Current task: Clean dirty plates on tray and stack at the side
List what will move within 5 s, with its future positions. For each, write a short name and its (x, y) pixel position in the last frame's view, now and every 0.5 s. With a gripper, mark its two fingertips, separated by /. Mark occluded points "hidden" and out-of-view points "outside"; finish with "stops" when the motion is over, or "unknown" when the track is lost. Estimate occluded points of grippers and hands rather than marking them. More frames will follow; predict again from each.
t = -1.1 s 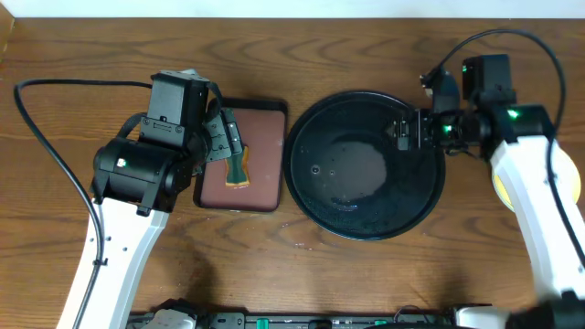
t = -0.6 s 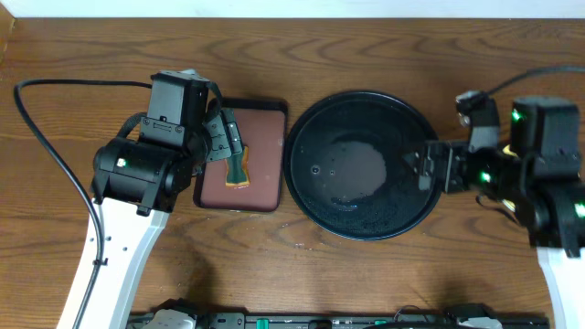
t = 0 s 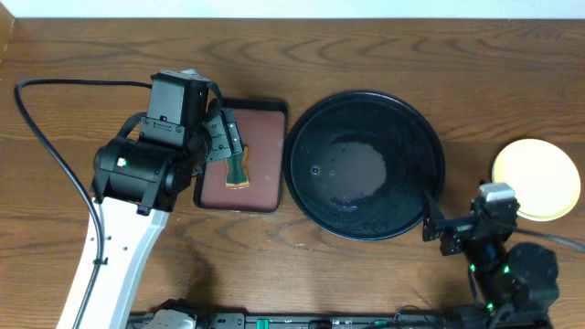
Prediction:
robot's left gripper: (184, 137)/(228, 126) (184, 137)/(228, 126) (184, 137)/(228, 126) (182, 137)/(226, 126) (121, 154)/(165, 138) (140, 185)/(180, 176) (158, 189)/(194, 180) (163, 192)/(199, 183) stops

